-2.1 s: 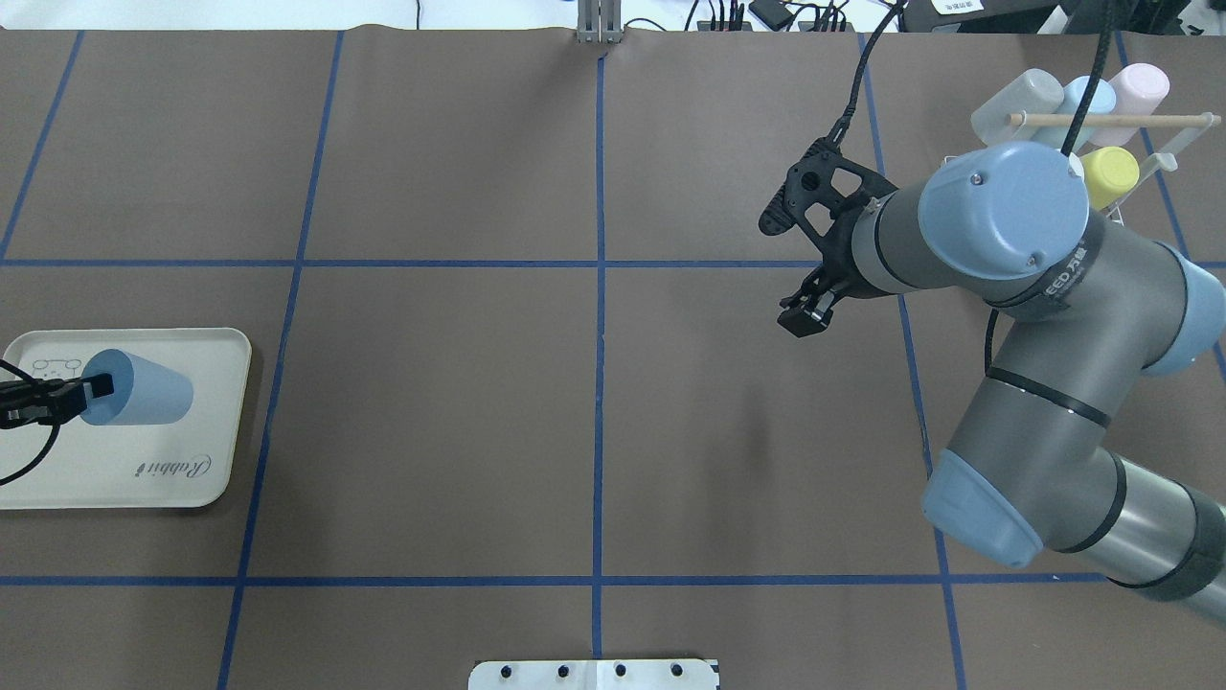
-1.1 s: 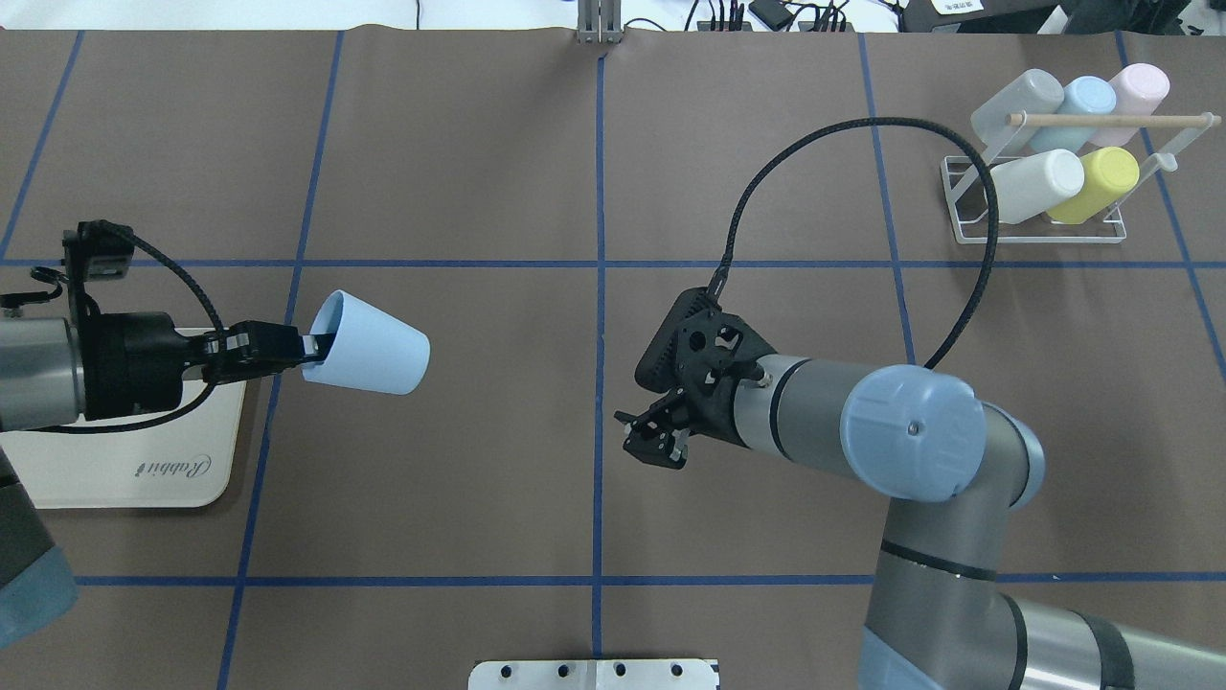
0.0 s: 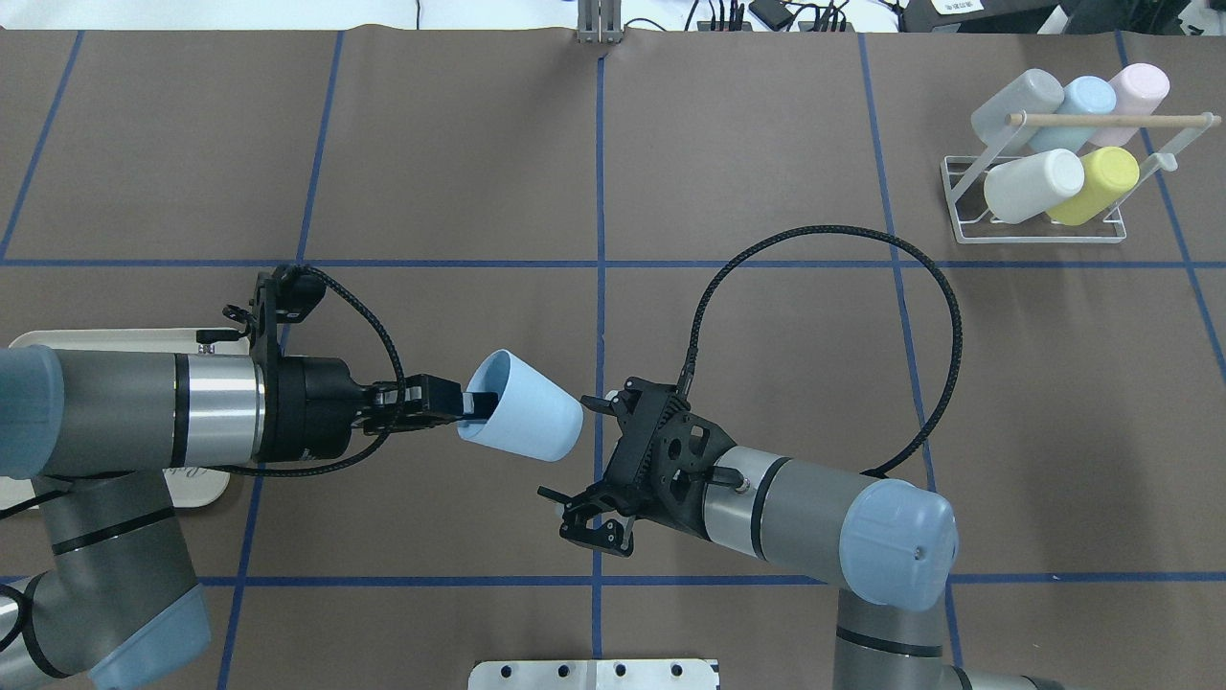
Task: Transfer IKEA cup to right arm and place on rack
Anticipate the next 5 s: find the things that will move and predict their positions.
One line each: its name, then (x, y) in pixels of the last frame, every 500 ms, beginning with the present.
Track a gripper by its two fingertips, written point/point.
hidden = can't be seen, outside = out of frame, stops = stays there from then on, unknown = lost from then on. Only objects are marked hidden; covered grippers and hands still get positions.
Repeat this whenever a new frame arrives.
light blue cup: (521, 408) (531, 430) (536, 440) (541, 442) (545, 438) (546, 435) (546, 432) (548, 420) (570, 385) (628, 344) (810, 283)
robot's left gripper: (492, 403)/(494, 402) (503, 425)/(504, 425) (506, 434)/(507, 434) (512, 437)/(514, 437) (518, 436)/(520, 435) (517, 435)/(519, 435) (511, 433)/(527, 428) (453, 397)/(495, 383) (348, 374)/(388, 374) (234, 336)/(273, 349) (174, 317)/(211, 339)
robot's right gripper: (546, 489)/(584, 406) (543, 489)/(581, 406) (541, 488)/(580, 404) (539, 489)/(578, 405) (528, 483)/(567, 401) (525, 472)/(558, 405) (526, 469)/(557, 406) (523, 464)/(556, 398) (537, 433)/(572, 367) (634, 357)/(674, 293) (805, 276)/(838, 211)

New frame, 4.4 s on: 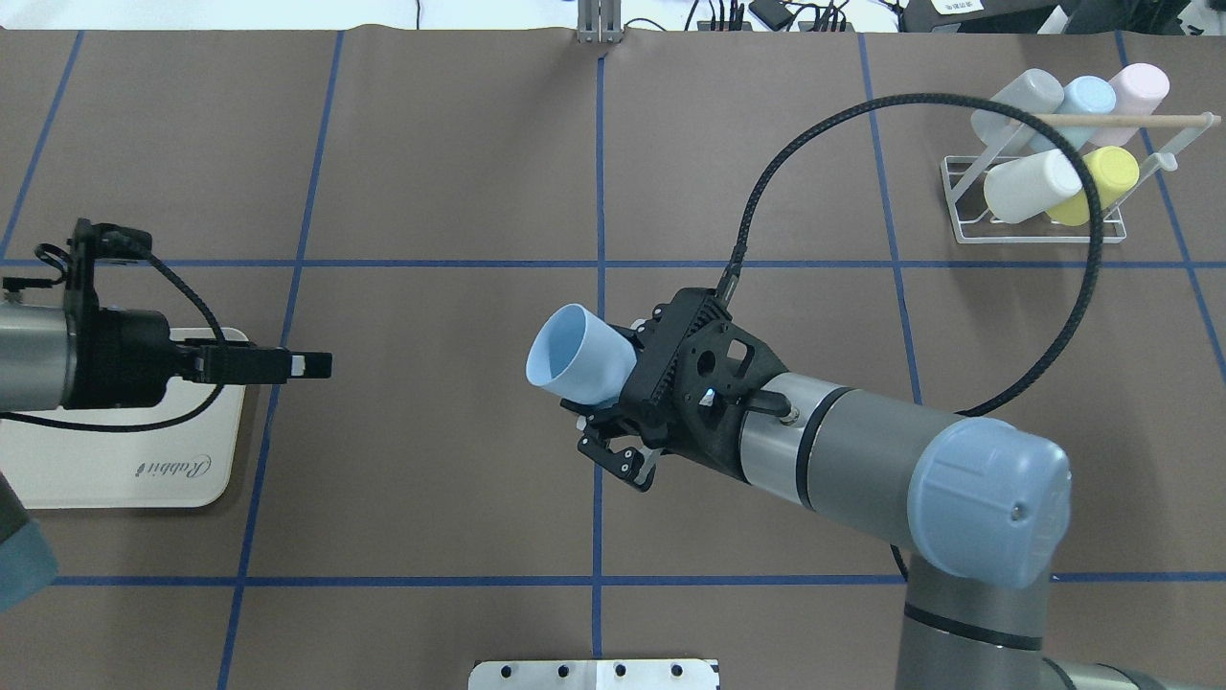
light blue cup: (586, 358) (768, 297) (951, 236) (1133, 175) (1173, 163) (1204, 163) (1216, 157) (1210, 156) (1195, 157) (1177, 159) (1179, 152)
robot's left gripper: (264, 347)/(303, 357) (178, 318)/(215, 339) stops
robot's right gripper: (601, 380)/(640, 315) (768, 287)/(805, 224) (951, 241)/(969, 172) (1139, 209)/(1136, 139) outside/(1218, 106) outside outside outside outside/(1214, 110) outside/(1201, 111) (1214, 154)/(1183, 111)

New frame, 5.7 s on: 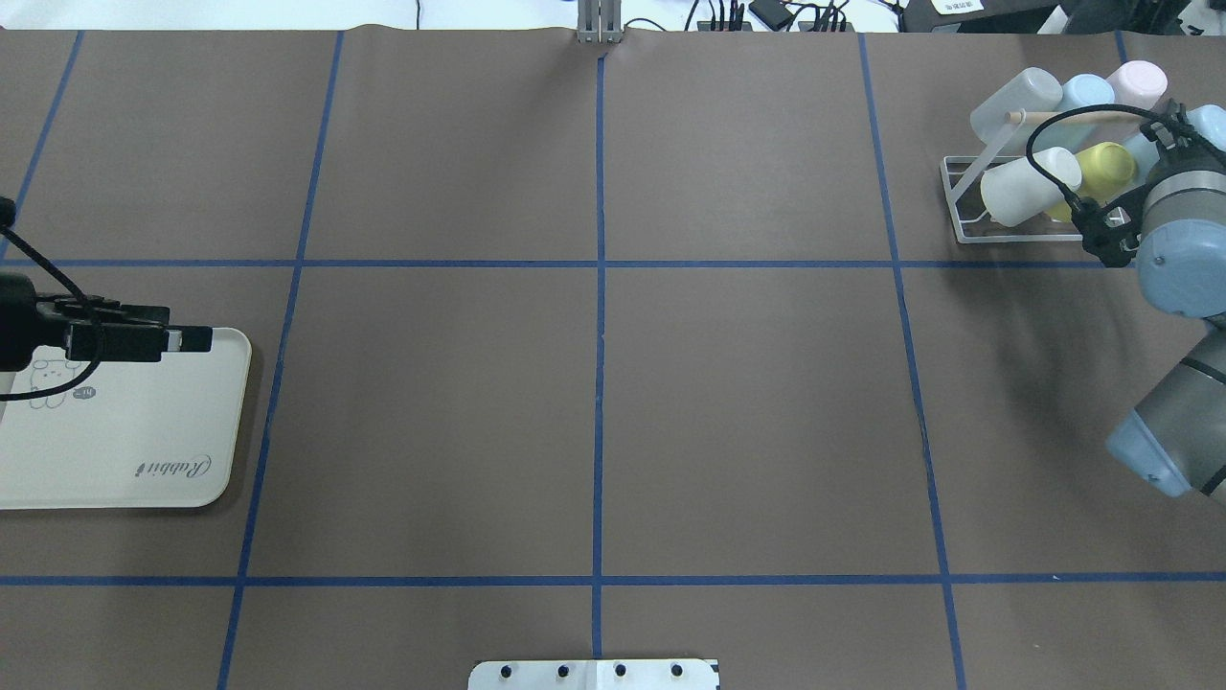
light blue cup: (1182, 146) (1163, 169) (1153, 177) stops
robot's left gripper: (174, 318)/(211, 339) (173, 318)/(211, 339) (173, 318)/(210, 338) (172, 318)/(210, 338) (172, 318)/(210, 339) (144, 327)/(183, 350) outside/(26, 343) outside outside outside outside
robot's right gripper: (1207, 156)/(1174, 110) (1208, 161)/(1168, 104) (1188, 162)/(1163, 96) (1186, 209)/(1201, 131) outside outside outside stops

